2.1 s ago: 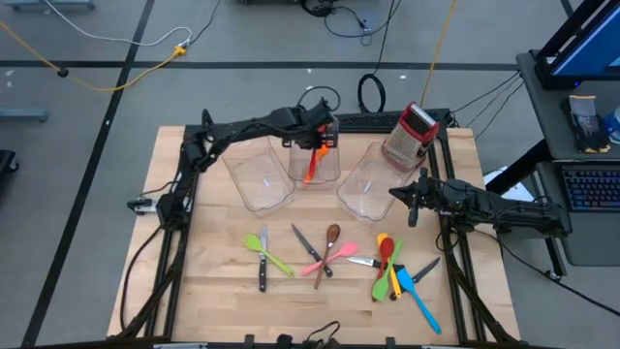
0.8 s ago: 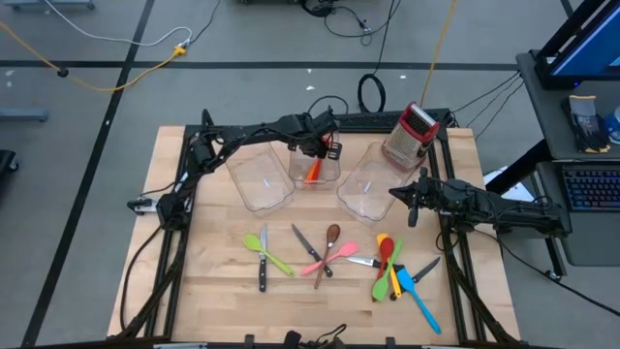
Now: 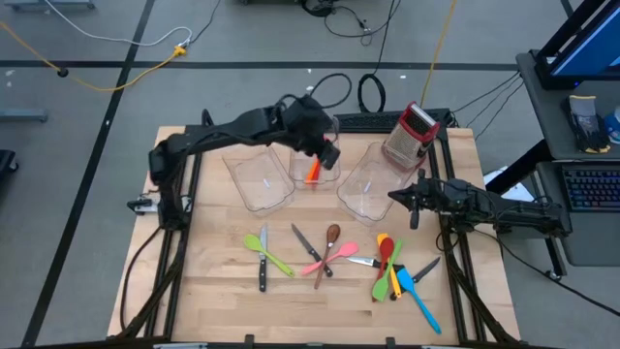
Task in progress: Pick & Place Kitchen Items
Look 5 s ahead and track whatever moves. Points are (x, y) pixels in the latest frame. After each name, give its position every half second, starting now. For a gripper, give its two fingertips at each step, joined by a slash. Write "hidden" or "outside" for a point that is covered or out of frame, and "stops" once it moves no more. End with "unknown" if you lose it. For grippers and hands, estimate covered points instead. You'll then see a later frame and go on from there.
robot's left gripper: (336, 151)/(338, 153) (340, 182)/(342, 185) (343, 202)/(345, 205) (326, 206)/(327, 209) (292, 215)/(293, 218) (270, 217)/(269, 221) (252, 220)/(251, 223) (245, 216)/(244, 219) (244, 215)/(244, 218) (243, 221)/(242, 224) (243, 221)/(242, 224)
robot's right gripper: (388, 195)/(388, 195) (387, 200)/(388, 200) (387, 200)/(387, 199) (387, 197)/(387, 197) (386, 195)/(386, 195) (386, 195)/(386, 194) (386, 195)/(386, 195) (386, 200)/(386, 200) (386, 207)/(386, 207) (391, 224)/(391, 224) (392, 225)/(392, 225)

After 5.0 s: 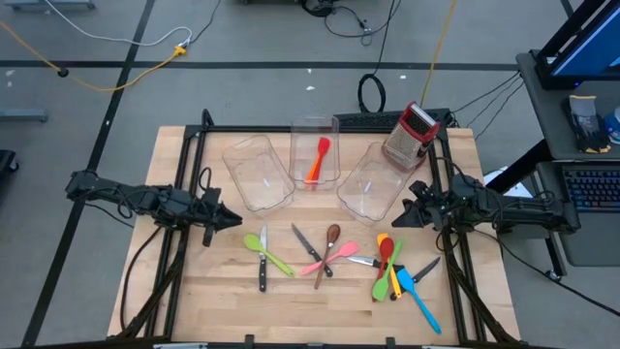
robot's right gripper: (392, 225)/(392, 225) (388, 219)/(388, 219) (384, 232)/(384, 232) (398, 251)/(398, 251) (423, 279)/(423, 279) (428, 295)/(428, 294) (432, 296)/(432, 296) (426, 297)/(436, 292) (422, 302)/(432, 296) (415, 300)/(425, 295) (412, 304)/(421, 299)

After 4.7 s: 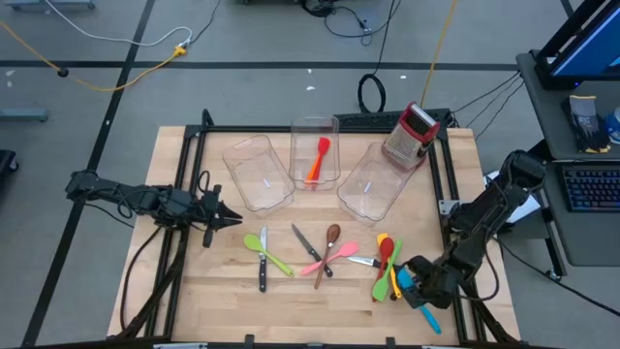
blue spatula: (418, 300) (418, 300) (418, 300) (418, 300) (419, 300) (421, 295) (416, 294) (393, 281) (365, 250) (349, 207) (345, 179)
robot's right gripper: (414, 303)/(423, 298) (412, 305)/(422, 299) (411, 298)/(420, 293) (414, 292)/(422, 289) (419, 287)/(420, 287) (419, 291)/(420, 291) (424, 302)/(425, 302) (392, 287)/(392, 286) (361, 255)/(361, 255) (346, 212)/(346, 212) (344, 178)/(344, 178)

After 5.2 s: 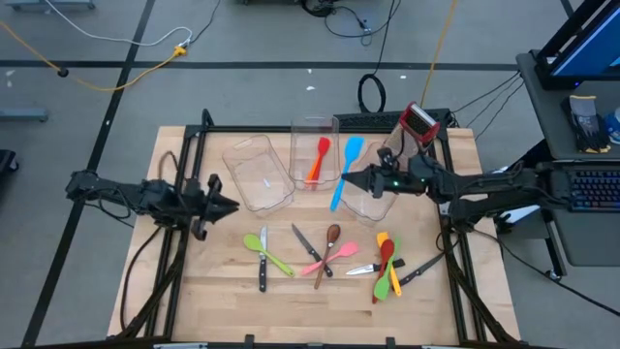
blue spatula: (345, 172) (334, 168) (319, 168) (314, 171) stops
robot's left gripper: (240, 205)/(239, 209) (240, 175)/(240, 177) (259, 178)/(258, 180) (287, 186)/(287, 188) (292, 186)/(293, 188) (293, 190)/(294, 192) (302, 196)/(304, 199) (303, 188)/(306, 193) (323, 193)/(326, 200) (320, 194)/(321, 196) (319, 197)/(319, 197)
robot's right gripper: (342, 175)/(342, 175) (331, 172)/(331, 172) (315, 173)/(315, 173) (312, 176)/(312, 176) stops

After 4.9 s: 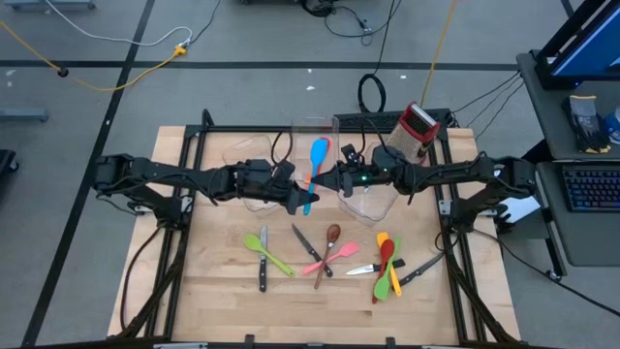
blue spatula: (314, 174) (309, 173) (299, 162) (307, 147) (312, 146) (316, 148) (318, 149) (321, 154) (322, 159) stops
robot's left gripper: (319, 197)/(319, 197) (315, 197)/(315, 197) (305, 183)/(306, 183) (311, 167)/(311, 167) (322, 158)/(323, 158) (321, 165)/(321, 165) (315, 167)/(316, 168) (316, 172)/(317, 172) (315, 171)/(317, 173) (313, 170)/(319, 173) (310, 151)/(320, 156)
robot's right gripper: (312, 179)/(312, 178) (313, 189)/(313, 187) (321, 199)/(321, 197) (345, 188)/(345, 185) (373, 185)/(373, 184) (386, 186)/(386, 185) stops

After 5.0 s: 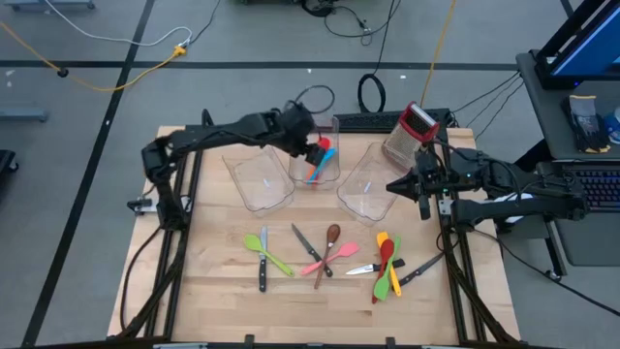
robot's left gripper: (310, 151)/(320, 156) (306, 150)/(313, 160) (309, 175)/(314, 187) (301, 189)/(304, 201) (283, 203)/(284, 214) (280, 207)/(281, 219) stops
robot's right gripper: (386, 188)/(386, 187) (385, 193)/(385, 192) (385, 222)/(385, 222) (383, 244)/(383, 244) (381, 257)/(381, 257) (397, 262)/(396, 259) (403, 263)/(396, 254) (399, 252)/(393, 243) (392, 266)/(386, 258) (389, 275)/(382, 266) (385, 276)/(379, 267)

